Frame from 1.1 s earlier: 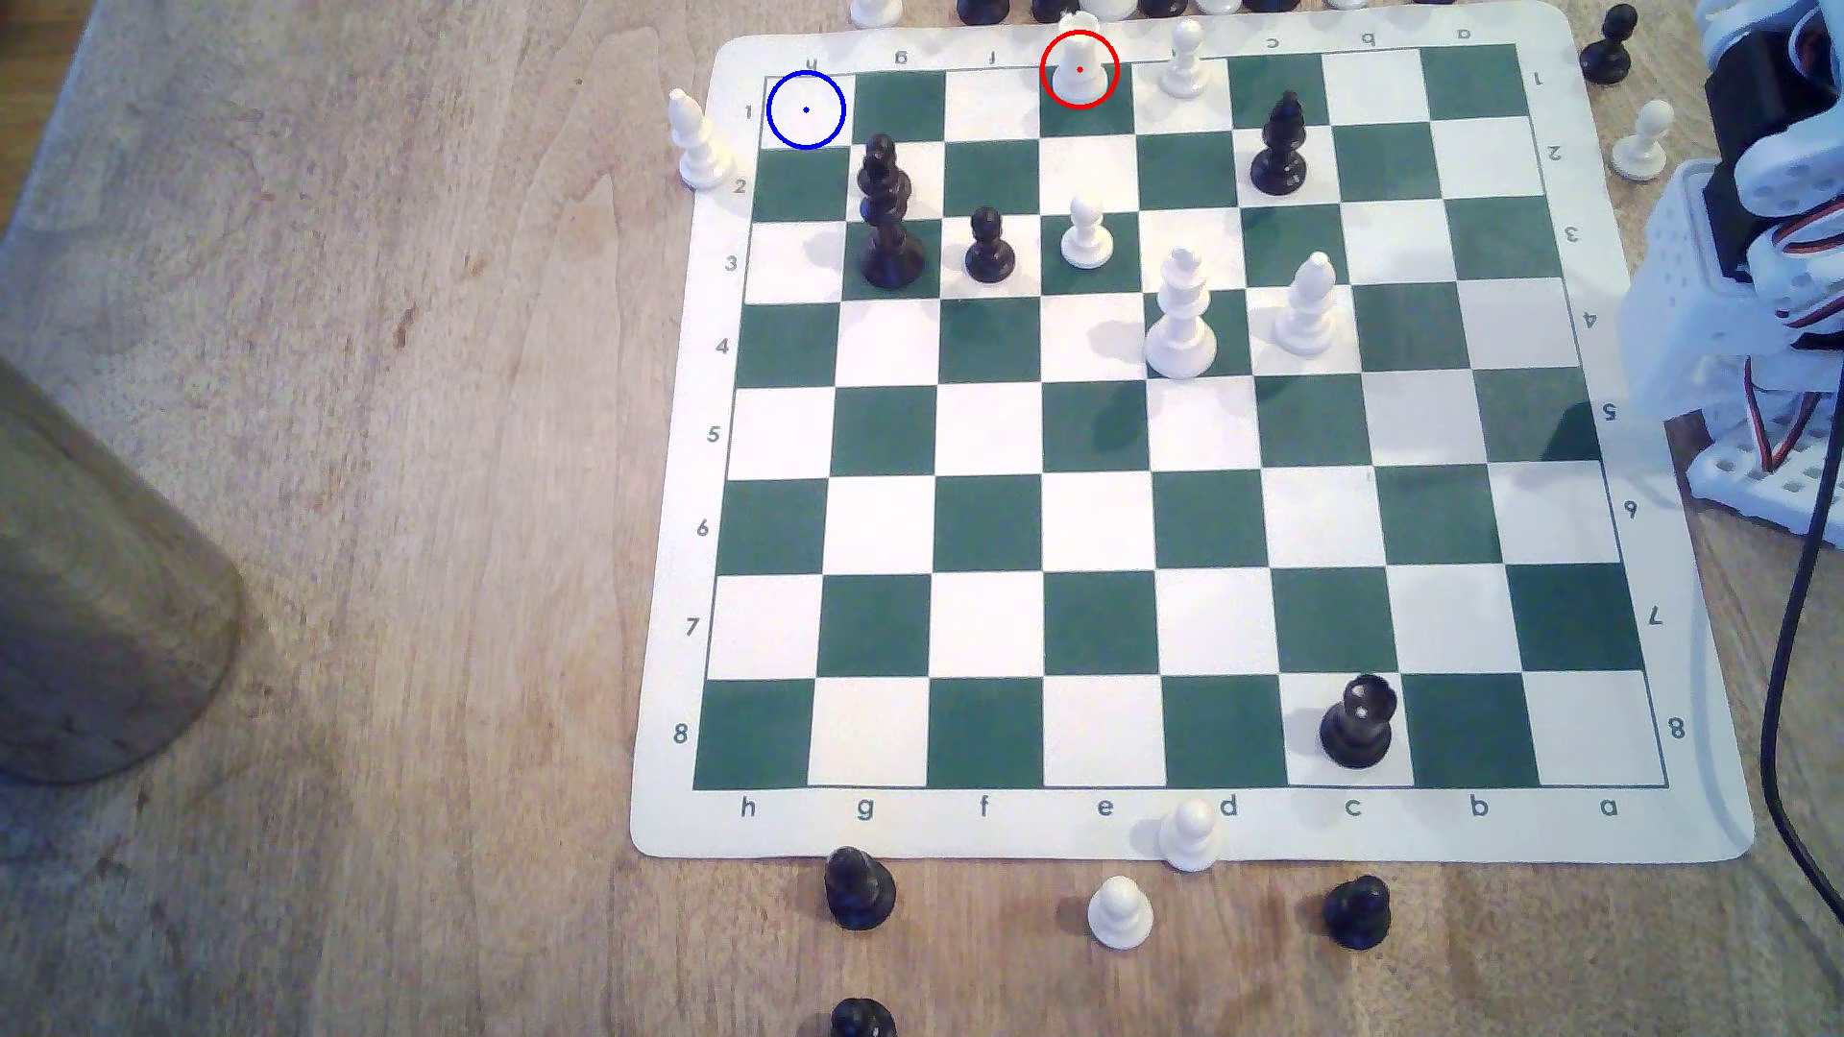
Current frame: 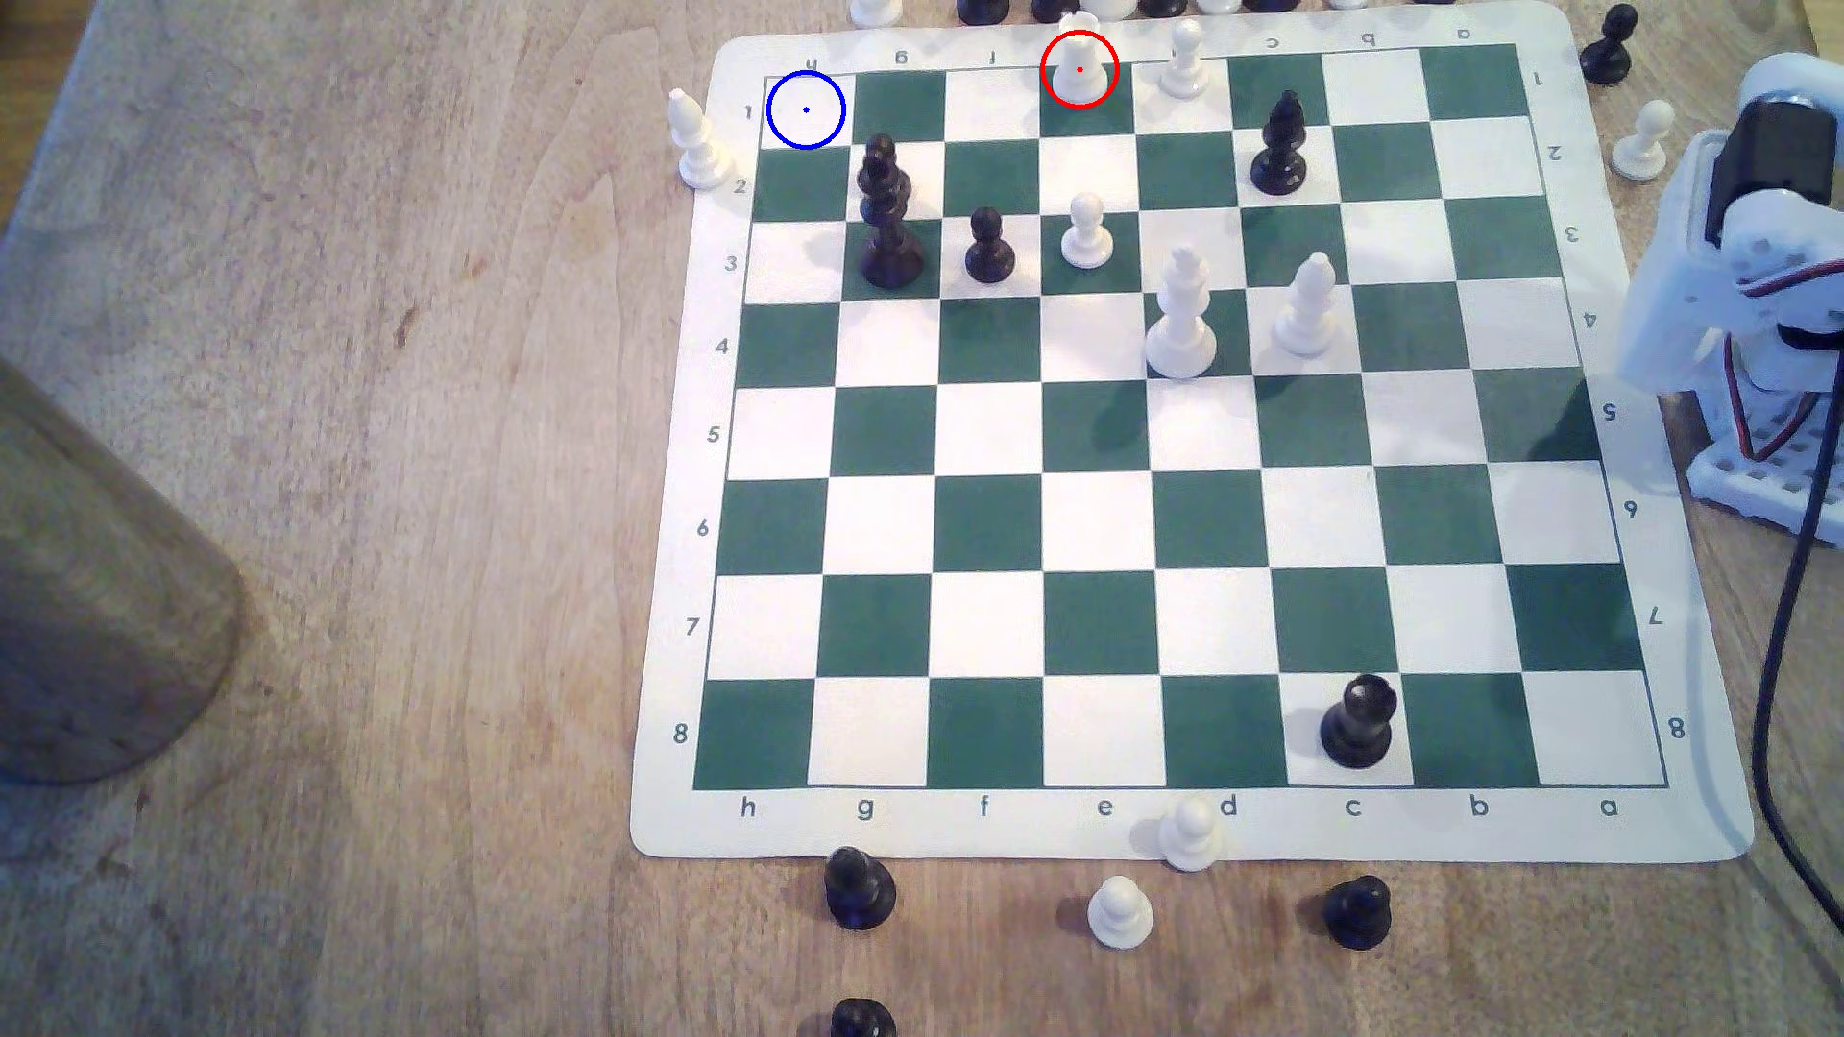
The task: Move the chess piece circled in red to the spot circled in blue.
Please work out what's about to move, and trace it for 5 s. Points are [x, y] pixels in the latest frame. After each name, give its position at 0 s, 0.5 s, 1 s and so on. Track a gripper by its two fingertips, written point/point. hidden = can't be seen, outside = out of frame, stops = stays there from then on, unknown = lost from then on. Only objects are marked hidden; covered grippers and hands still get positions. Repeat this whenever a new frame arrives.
white chess piece: [1080, 60] [1080, 60] [1080, 60] [1080, 60] [1080, 60] [1080, 60] [1080, 60] [1080, 60] [1079, 50] [1046, 12] [921, 42]
gripper: outside outside outside/[1238, 20] outside/[1125, 29] [1100, 20]/[1073, 49] [1096, 19]/[1067, 48] [1081, 34]/[1054, 63] [1063, 35]/[1042, 57] [1060, 30]/[1050, 41] outside outside/[878, 9]

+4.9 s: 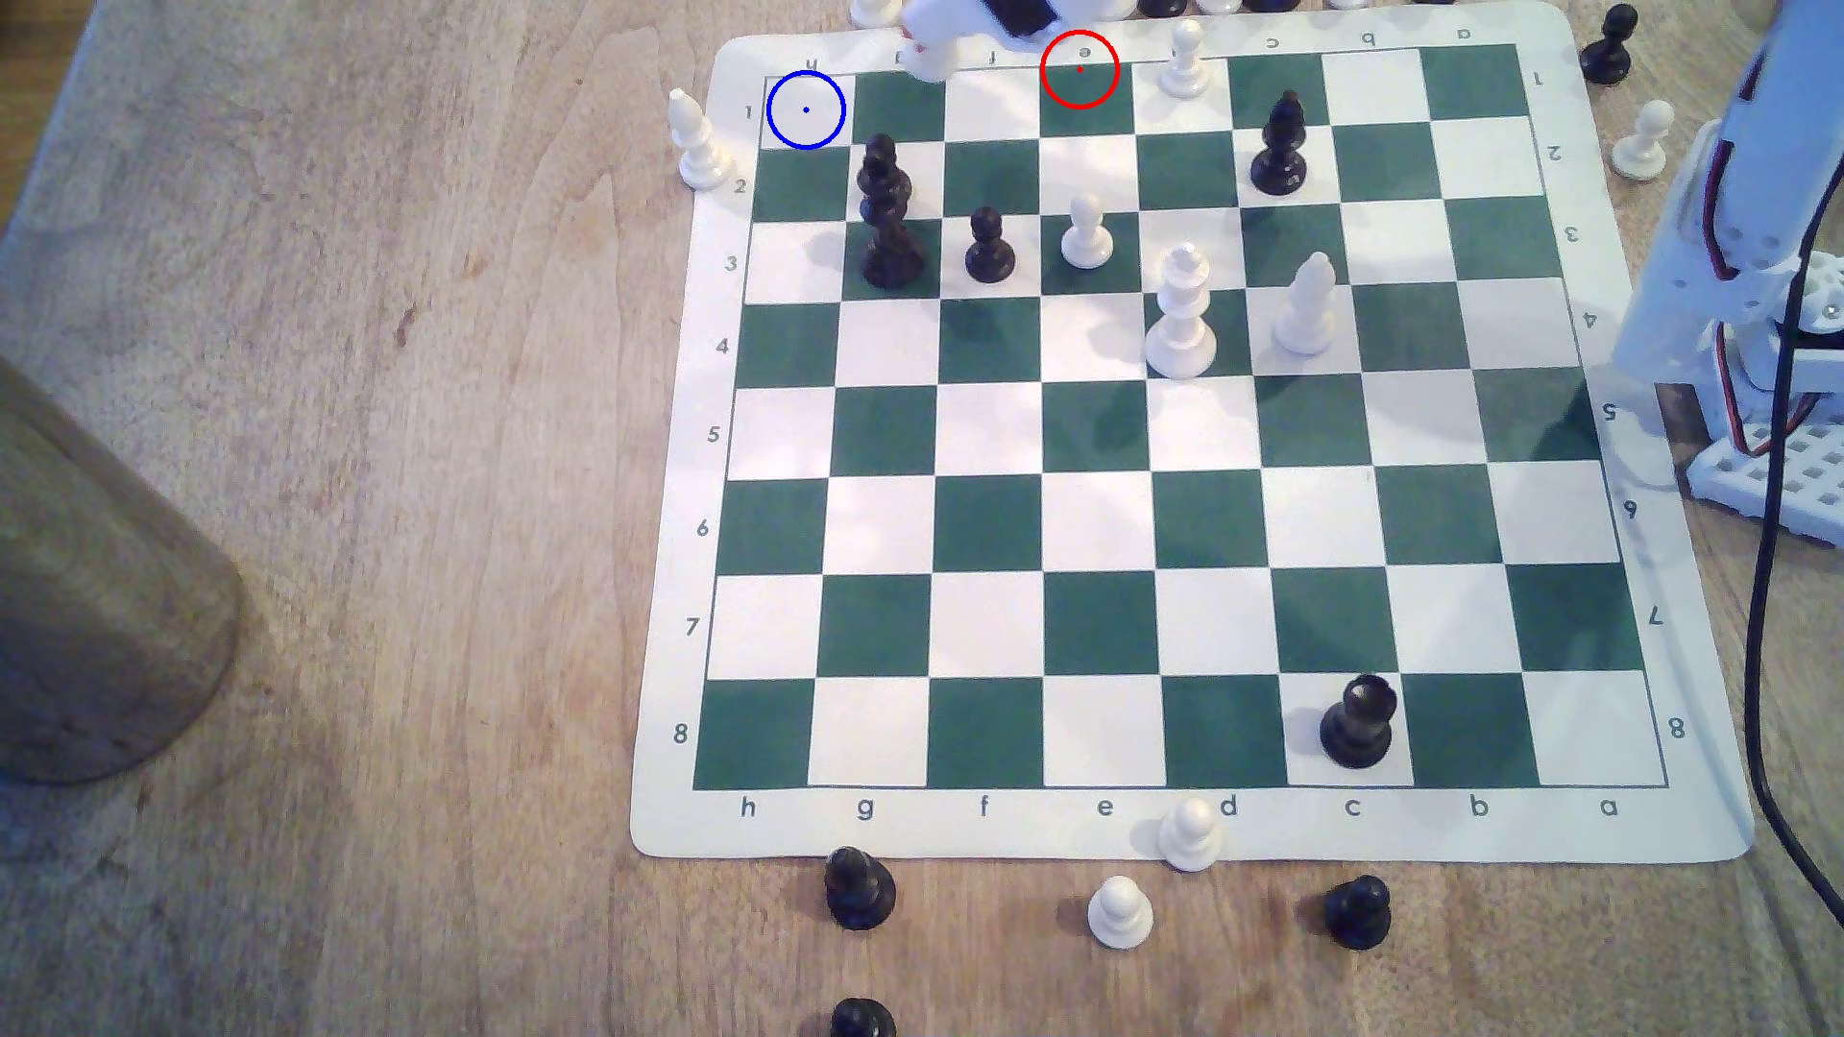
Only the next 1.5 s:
white chess piece: [931, 37] [883, 62] [835, 86] [807, 101]
gripper: [912, 3]/[904, 15] outside/[813, 7] [785, 20]/[776, 32] [792, 64]/[784, 77]

